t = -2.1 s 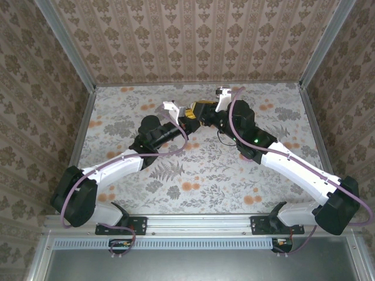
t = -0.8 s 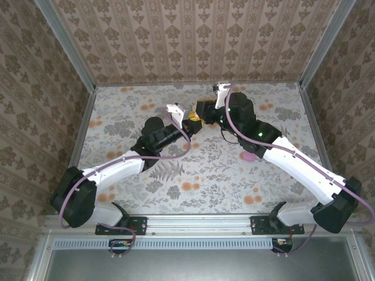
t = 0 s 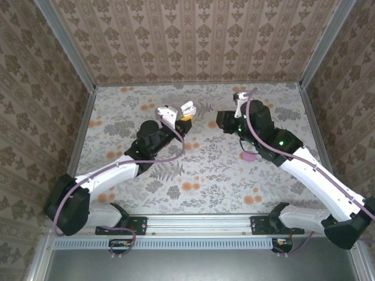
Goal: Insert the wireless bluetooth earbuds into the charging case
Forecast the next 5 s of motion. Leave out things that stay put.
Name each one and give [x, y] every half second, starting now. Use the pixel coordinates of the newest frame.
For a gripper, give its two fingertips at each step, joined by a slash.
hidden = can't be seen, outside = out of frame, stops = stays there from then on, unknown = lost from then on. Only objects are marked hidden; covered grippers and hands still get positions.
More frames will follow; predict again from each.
white charging case: [188, 109] [172, 110] [169, 111] [166, 112] [165, 111] [165, 112] [179, 114] [193, 115] [198, 115] stops
first white earbud: [186, 112] [170, 114] [167, 115] [164, 115] [163, 115] [163, 115] [178, 118] [191, 119] hidden hidden hidden
robot's left gripper: [188, 114]/[191, 116] [172, 115]/[176, 117] [167, 116]/[172, 118] [165, 116]/[170, 118] [164, 116]/[169, 118] [165, 116]/[169, 118] [177, 119]/[180, 121] [194, 120]/[197, 122] [199, 119]/[202, 122] stops
robot's right gripper: [219, 113]/[225, 113] [218, 161]/[223, 162] [217, 171]/[222, 171] [216, 171]/[223, 171] [216, 173]/[222, 172] [217, 173]/[222, 172] [214, 139]/[220, 139] [208, 109]/[213, 110] [200, 109]/[205, 110] [195, 110]/[200, 111] [194, 111]/[199, 112]

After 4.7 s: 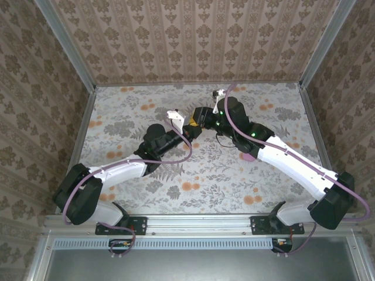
white charging case: [199, 115] [199, 114] [199, 114] [199, 114] [199, 114] [198, 114] [198, 114] [199, 115] [201, 117] [203, 120] [206, 125]
robot's left gripper: [200, 119]/[203, 122] [200, 118]/[203, 121] [200, 118]/[203, 120] [200, 118]/[203, 120] [200, 117]/[203, 120] [200, 117]/[203, 120] [200, 117]/[203, 120] [201, 118]/[204, 121] [202, 119]/[205, 123] [204, 126]/[205, 131] [206, 128]/[207, 133]
robot's right gripper: [195, 112]/[200, 113] [194, 112]/[199, 113] [194, 112]/[200, 113] [195, 112]/[201, 114] [196, 113]/[203, 114] [196, 113]/[204, 114] [198, 111]/[205, 112] [194, 113]/[199, 114] [195, 113]/[200, 113] [219, 103]/[229, 103] [210, 112]/[218, 113]

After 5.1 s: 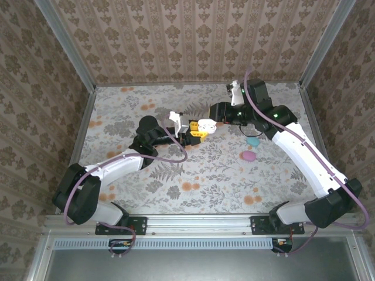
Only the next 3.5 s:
white charging case: [207, 126] [206, 125] [204, 130] [202, 138] [200, 146] stops
robot's left gripper: [206, 128]/[207, 133] [205, 126]/[206, 131] [205, 130]/[207, 133] [200, 146]/[203, 147] [199, 150]/[202, 151] [191, 147]/[199, 149] [141, 121]/[162, 123] [120, 138]/[140, 140]
robot's right gripper: [209, 113]/[217, 114] [210, 120]/[218, 120] [230, 124]/[240, 127] [238, 135]/[248, 139] [242, 135]/[253, 139] [248, 133]/[260, 137] [248, 134]/[264, 134] [246, 135]/[263, 132]

